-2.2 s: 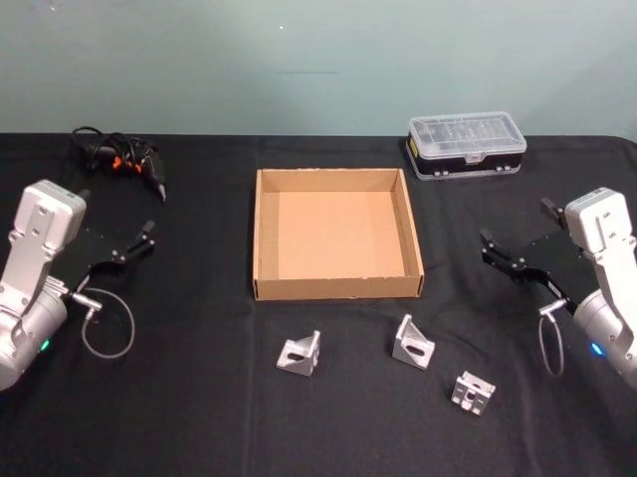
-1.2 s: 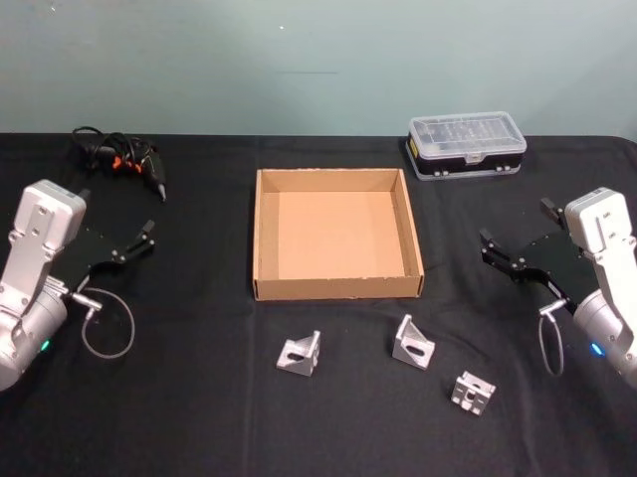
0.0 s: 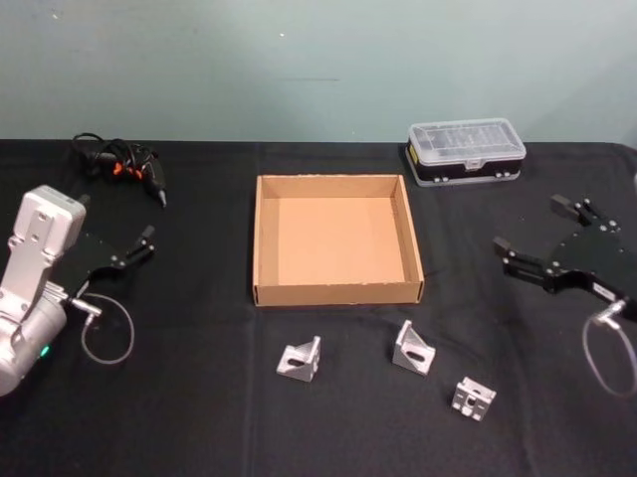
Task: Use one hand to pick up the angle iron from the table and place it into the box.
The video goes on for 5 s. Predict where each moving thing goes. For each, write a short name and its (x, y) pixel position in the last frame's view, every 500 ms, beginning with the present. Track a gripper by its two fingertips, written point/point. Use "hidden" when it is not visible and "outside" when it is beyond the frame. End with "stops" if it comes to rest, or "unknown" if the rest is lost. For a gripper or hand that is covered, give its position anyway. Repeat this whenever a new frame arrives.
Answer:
silver angle bracket: (473, 396) (473, 396) (473, 396) (473, 396) (473, 396) (473, 396) (473, 396) (473, 398) (473, 402) (443, 325) (413, 248)
robot's right gripper: (502, 244)/(556, 203) (497, 303)/(539, 254) (480, 375)/(512, 323) (470, 409)/(498, 353) (466, 428)/(493, 371) (463, 427)/(490, 371) (464, 416)/(485, 375) (471, 406)/(479, 392) (474, 402)/(477, 397) (475, 345)/(478, 340) (413, 254)/(417, 249)

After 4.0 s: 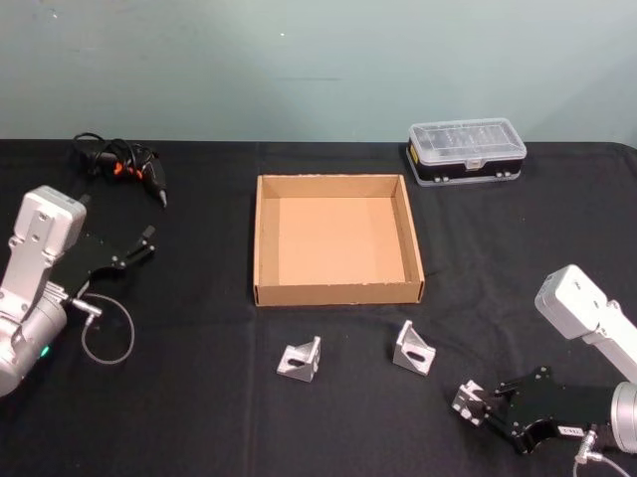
silver angle bracket: (473, 402) (443, 325) (413, 248) (392, 232) (379, 230) (374, 242) (373, 252) stops
robot's right gripper: (474, 402)/(477, 397) (475, 345)/(478, 340) (413, 254)/(417, 249) (387, 234)/(391, 230) (376, 229)/(380, 225) (369, 241)/(373, 237) (368, 247)/(378, 237) (367, 240)/(396, 213) (391, 243)/(432, 203) (419, 284)/(457, 237) (422, 357)/(454, 306)

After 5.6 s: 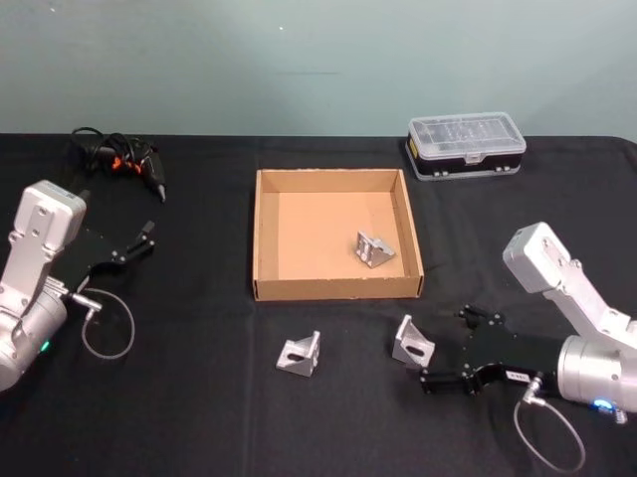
silver angle bracket: (412, 347) (412, 347) (412, 347) (412, 347) (414, 342) (415, 336) (416, 305) (381, 251) (348, 230) (324, 233) (318, 232)
robot's right gripper: (412, 371)/(443, 320) (400, 361)/(431, 312) (388, 360)/(418, 311) (386, 358)/(415, 310) (390, 350)/(412, 316) (395, 345)/(409, 323) (393, 313)/(409, 290) (360, 260)/(377, 238) (328, 234)/(346, 215) (305, 235)/(322, 217) (301, 237)/(317, 219)

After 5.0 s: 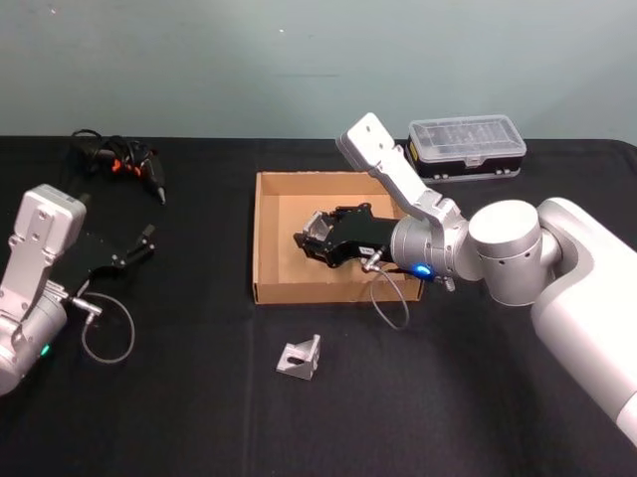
silver angle bracket: (318, 232) (320, 236) (322, 254) stops
robot's right gripper: (301, 237)/(317, 219) (301, 243)/(318, 225) (298, 245)/(332, 209) (312, 240)/(350, 199) (320, 287)/(355, 236) (336, 349)/(367, 294) (318, 380)/(348, 325) (310, 384)/(339, 330) (300, 377)/(329, 325) (289, 373)/(318, 320) (292, 365)/(311, 329)

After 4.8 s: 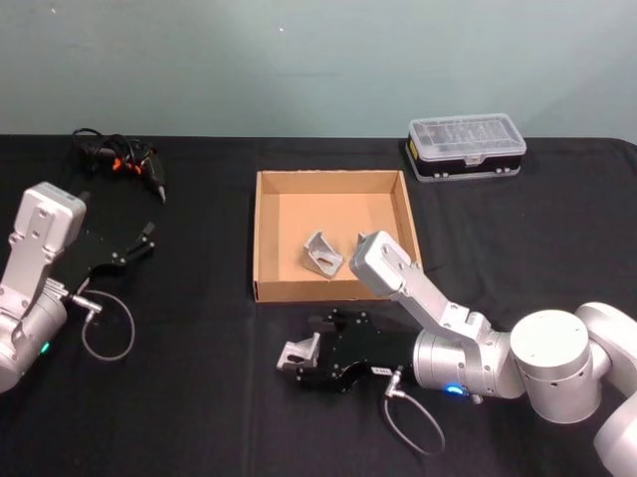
silver angle bracket: (300, 357) (302, 351) (320, 303) (366, 216) (364, 206) (354, 203) (342, 204) (331, 210) (332, 219) stops
robot's right gripper: (290, 369)/(313, 325) (295, 360)/(308, 335) (313, 312)/(329, 289) (359, 221)/(379, 203) (355, 205)/(375, 190) (345, 202)/(363, 187) (332, 202)/(349, 188) (320, 211)/(337, 195) (320, 217)/(340, 199) (318, 208)/(355, 175) (337, 193)/(379, 158)

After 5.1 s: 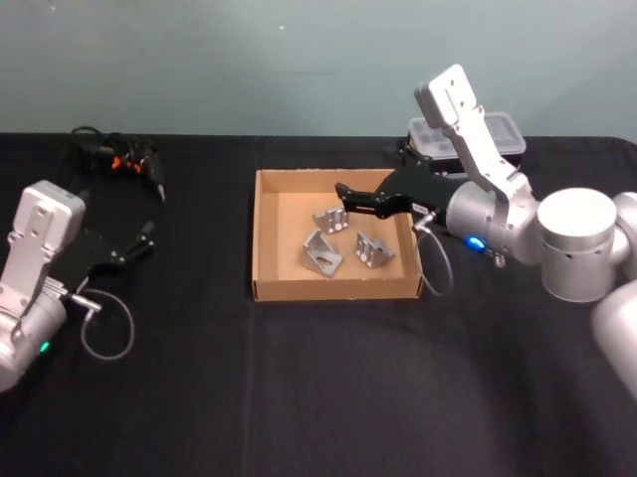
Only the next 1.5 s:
robot's right gripper: (343, 191)/(386, 156) (394, 184)/(445, 148) (430, 208)/(483, 173) (429, 207)/(482, 172)

